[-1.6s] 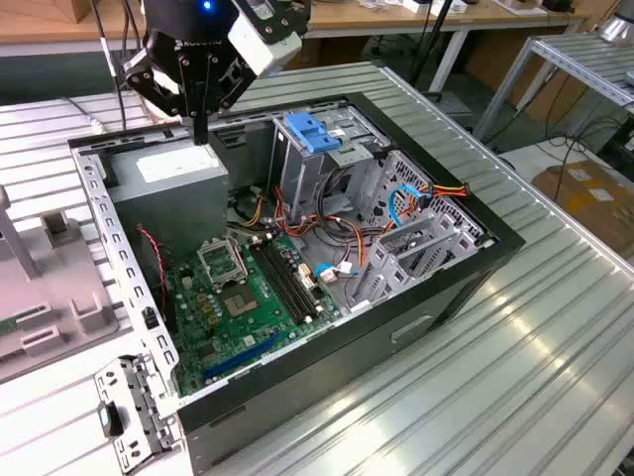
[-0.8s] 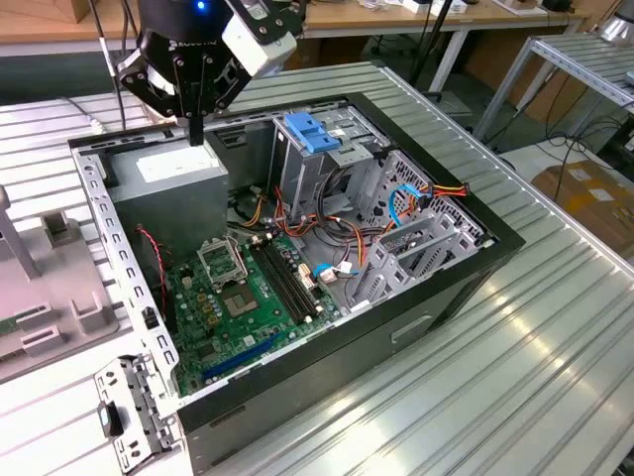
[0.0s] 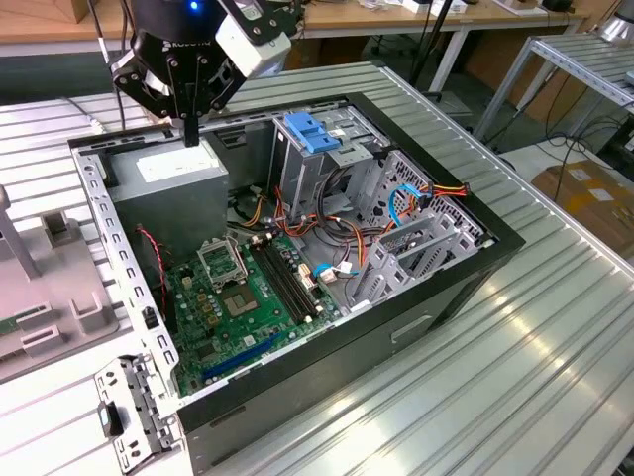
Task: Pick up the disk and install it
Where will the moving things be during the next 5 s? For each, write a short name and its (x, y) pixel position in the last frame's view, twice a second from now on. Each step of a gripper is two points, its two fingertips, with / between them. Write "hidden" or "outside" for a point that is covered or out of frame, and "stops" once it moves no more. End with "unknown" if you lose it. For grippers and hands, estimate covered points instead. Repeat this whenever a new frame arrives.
gripper: (192, 143)/(192, 143) (190, 144)/(189, 144) (187, 144)/(186, 144) (185, 144)/(184, 145) (181, 145)/(181, 145) (177, 146)/(177, 146) (171, 147)/(170, 147) (168, 148)/(168, 148) (166, 149)/(165, 149) (161, 149)/(160, 150) (159, 150)/(158, 150)

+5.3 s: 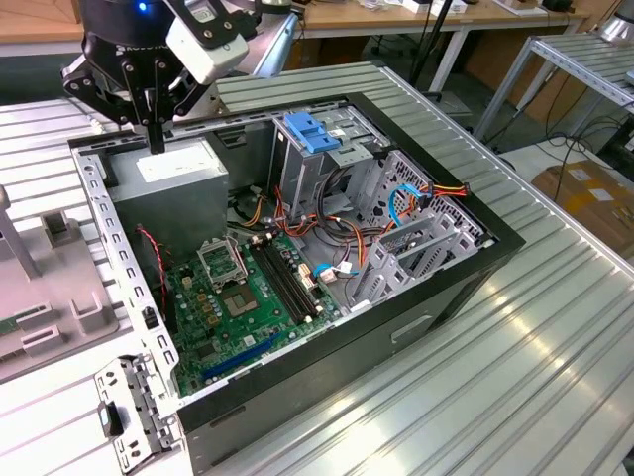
gripper: (158, 150)/(157, 150) (155, 151)/(155, 151) (154, 151)/(153, 151) (151, 152)/(151, 152) (149, 152)/(148, 152) (146, 153)/(146, 153) (144, 153)/(143, 153) (141, 154)/(140, 154) (137, 155)/(136, 155) (134, 155)/(133, 155) (130, 156)/(129, 156)

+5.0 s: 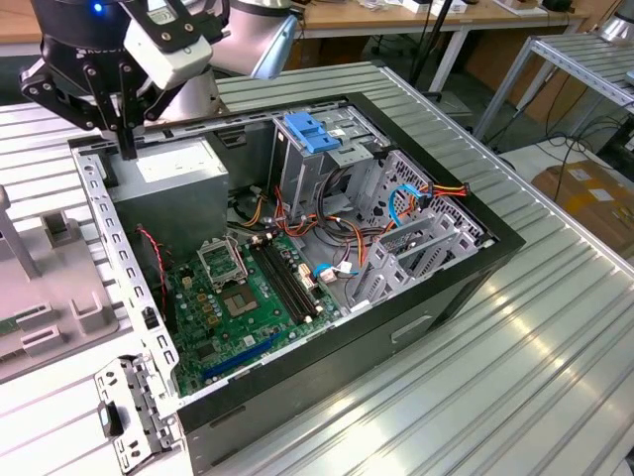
gripper: (130, 156)/(129, 156) (126, 157)/(126, 157) (122, 158)/(121, 158) (119, 158)/(118, 159) (115, 159)/(115, 159) (112, 160)/(112, 160) (109, 161)/(108, 161) (105, 161)/(104, 161) (101, 162)/(101, 162) (98, 163)/(97, 163) (93, 164)/(92, 164)

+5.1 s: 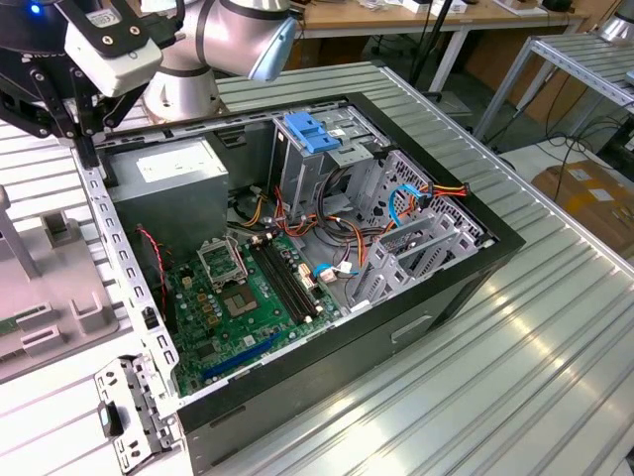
gripper: (92, 164)/(91, 164) (89, 165)/(88, 165) (85, 166)/(85, 166) (82, 166)/(81, 166) (79, 167)/(78, 167) (76, 168)/(75, 168) (73, 169)/(72, 169) (69, 169)/(69, 169) (64, 170)/(64, 170) (61, 171)/(60, 171) (59, 171)/(59, 172)

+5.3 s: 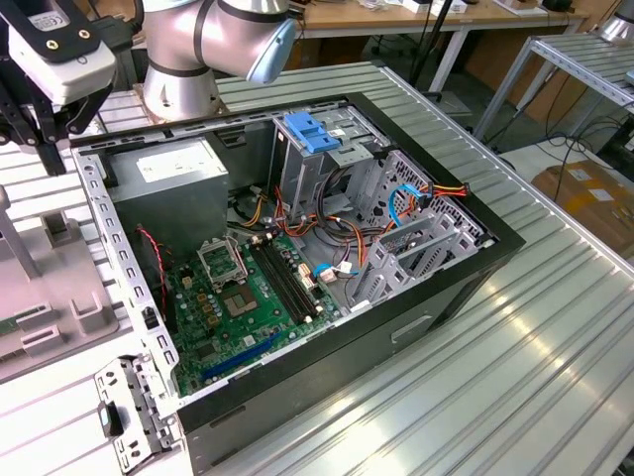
gripper: (58, 172)/(57, 172) (57, 172)/(56, 172) (56, 173)/(55, 173) (55, 173)/(54, 173) (54, 173)/(54, 173) (54, 173)/(53, 173) (52, 173)/(51, 173) (43, 175)/(43, 175) (40, 176)/(39, 176) stops

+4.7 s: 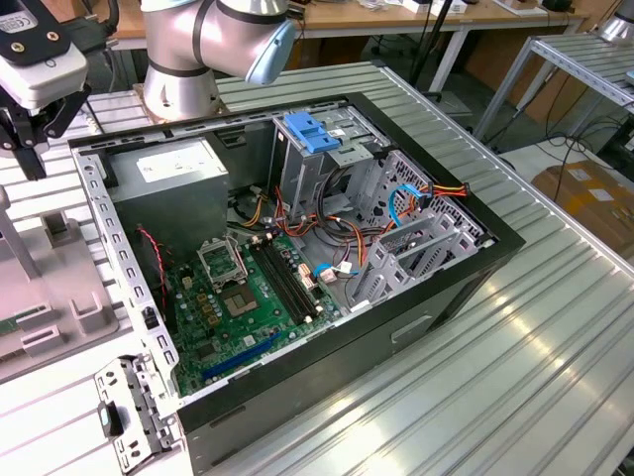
gripper: (38, 176)/(37, 176) (37, 177)/(36, 177) (35, 177)/(35, 177) (34, 177)/(33, 177) (33, 177)/(32, 178) (30, 178)/(29, 178) (26, 179)/(25, 179) (23, 179)/(23, 180) (21, 180)/(20, 180) (19, 180)/(18, 181) (15, 181)/(14, 181)

